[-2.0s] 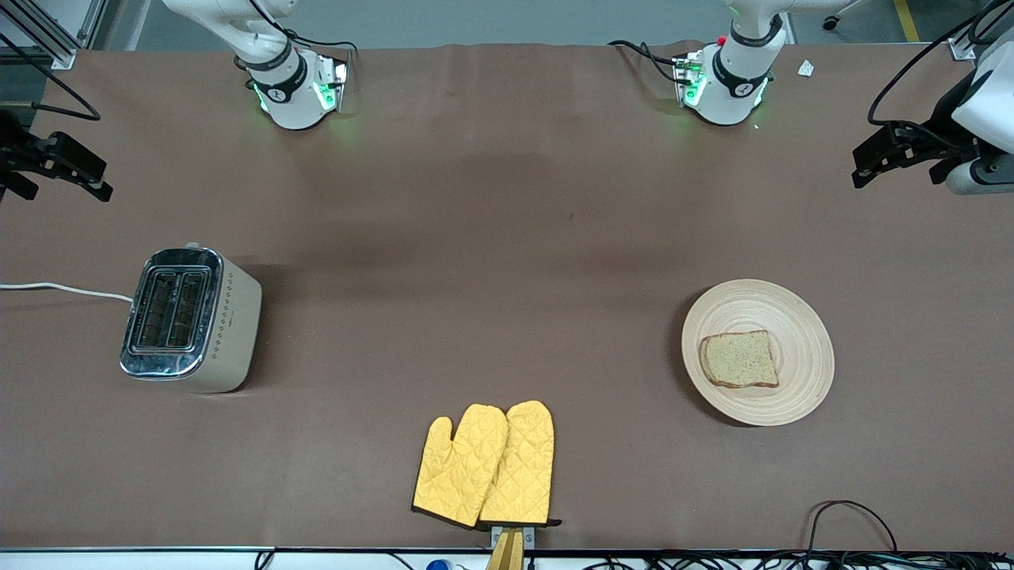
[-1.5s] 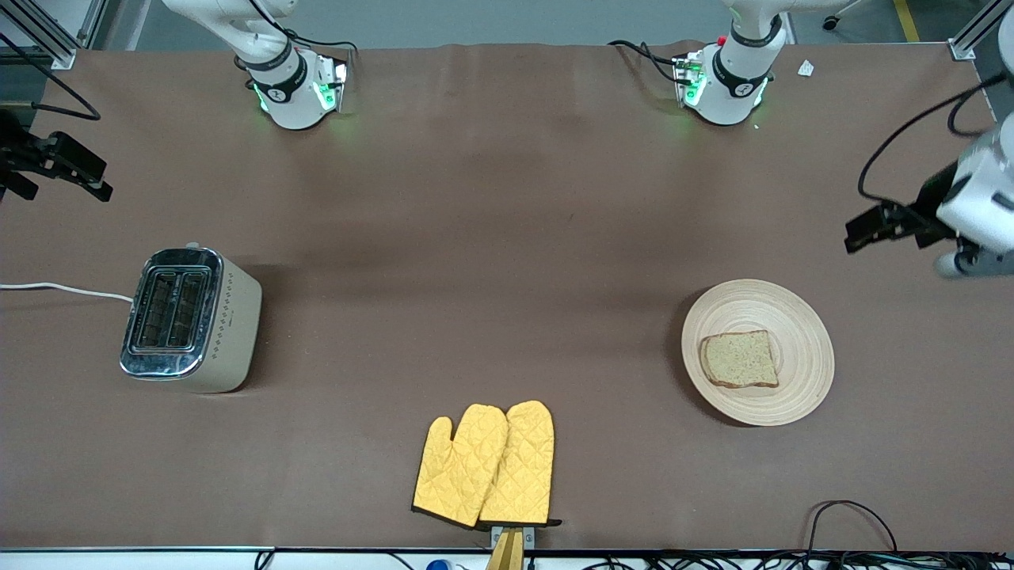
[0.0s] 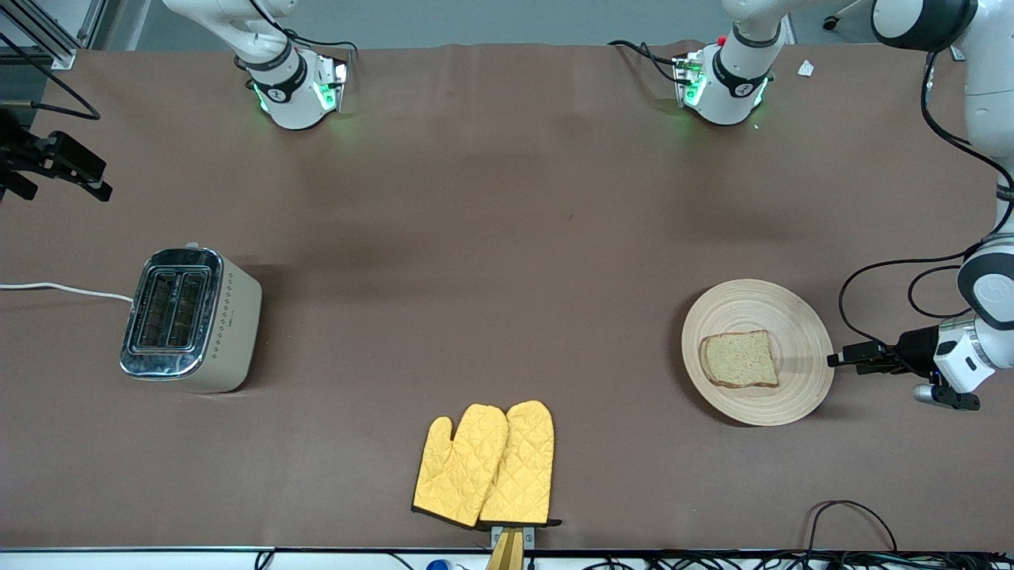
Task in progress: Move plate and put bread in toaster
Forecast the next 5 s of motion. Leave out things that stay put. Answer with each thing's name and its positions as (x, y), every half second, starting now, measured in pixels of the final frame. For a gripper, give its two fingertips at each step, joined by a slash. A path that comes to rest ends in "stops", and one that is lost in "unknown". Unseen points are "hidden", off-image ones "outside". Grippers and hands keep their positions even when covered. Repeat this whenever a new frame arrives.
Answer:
round wooden plate: (757, 352) (755, 351) (753, 350) (740, 350) (708, 350) (640, 334) (567, 319) (512, 316) (496, 312) stops
slice of bread: (738, 359) (737, 359) (735, 358) (722, 357) (690, 356) (621, 341) (549, 325) (495, 322) (479, 317) stops
robot's left gripper: (829, 363)/(856, 370) (825, 365)/(842, 372) (816, 360)/(823, 364) (812, 359)/(815, 361) (783, 357)/(784, 358) (717, 354)/(718, 355) (626, 340)/(628, 342) (569, 334)/(571, 336) (555, 330)/(557, 332) (577, 344)/(592, 353) (641, 372)/(668, 377)
robot's right gripper: (37, 194)/(107, 196) (37, 194)/(107, 196) (37, 194)/(106, 196) (37, 194)/(106, 196) (37, 194)/(106, 196) (37, 194)/(106, 196) (37, 194)/(107, 196) (37, 194)/(107, 195) (37, 194)/(107, 195) (38, 193)/(108, 195) (122, 207)/(182, 205)

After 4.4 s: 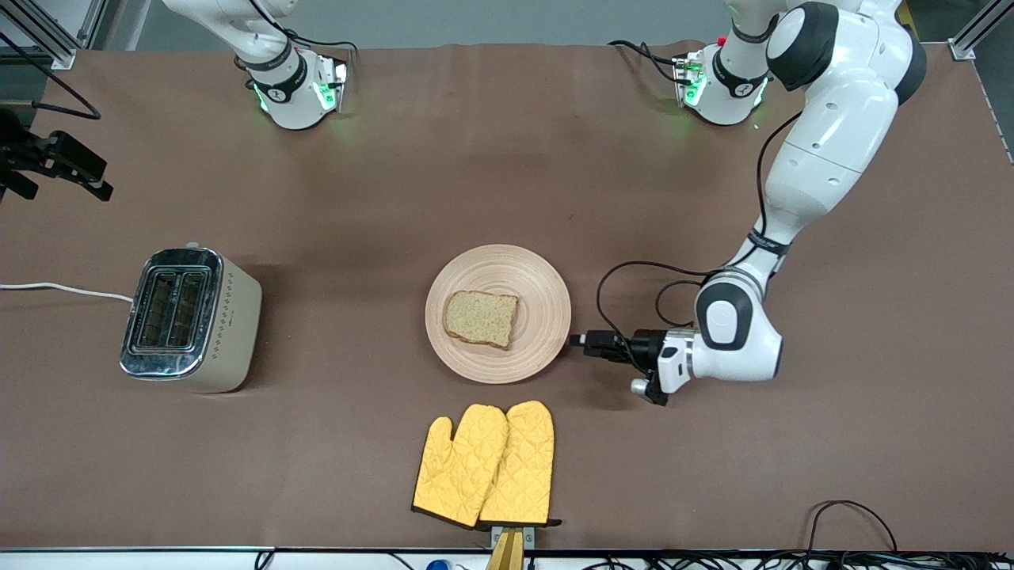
slice of bread: (482, 318) (482, 318) (482, 318) (482, 318) (482, 318) (482, 318) (480, 321) (475, 328) (376, 320) (276, 312) (193, 307)
robot's left gripper: (569, 339)/(582, 348) (632, 369)/(657, 374) (674, 377)/(711, 376) (716, 339)/(770, 338) (797, 276)/(867, 271) (828, 227)/(901, 223) (856, 202)/(929, 200) (853, 202)/(926, 200) (839, 206)/(908, 206) (839, 216)/(907, 216) (839, 217)/(906, 218)
robot's right gripper: (38, 193)/(107, 195) (102, 201)/(165, 199) (247, 252)/(300, 256) (390, 302)/(436, 306) (426, 311)/(460, 312) (435, 316)/(459, 317) (449, 317)/(454, 318) (442, 322)/(445, 322) (378, 317)/(381, 317) (244, 308)/(248, 307) (127, 295)/(132, 295)

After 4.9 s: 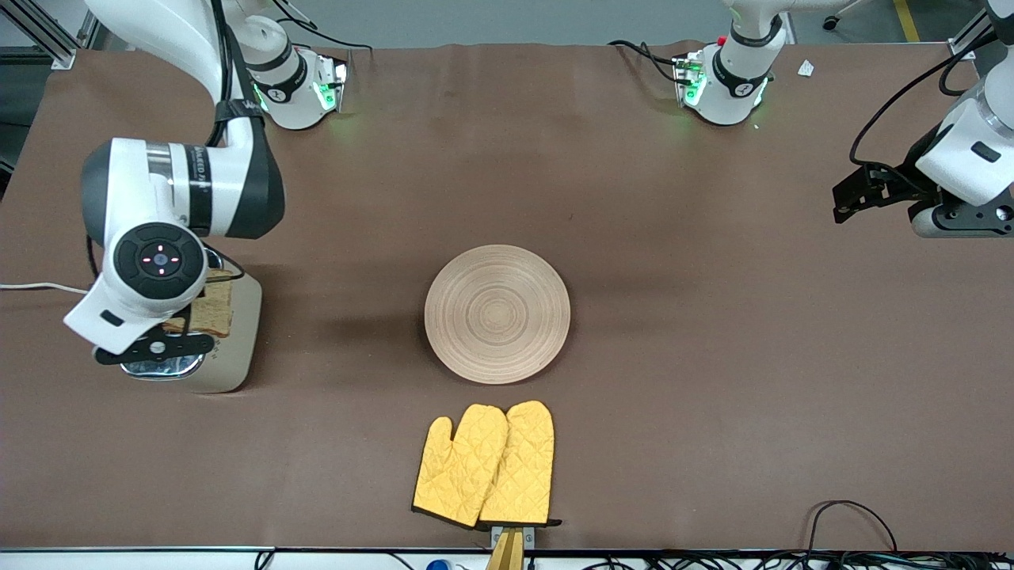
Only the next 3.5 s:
slice of bread: (195, 306) (187, 311) (179, 315) hidden hidden hidden hidden (176, 314)
robot's right gripper: (143, 296)/(147, 296) (99, 299)/(103, 299) (108, 301)/(111, 301) (129, 303)/(132, 303) (154, 307)/(176, 309) (141, 296)/(191, 303) (87, 253)/(147, 262) (44, 226)/(108, 231)

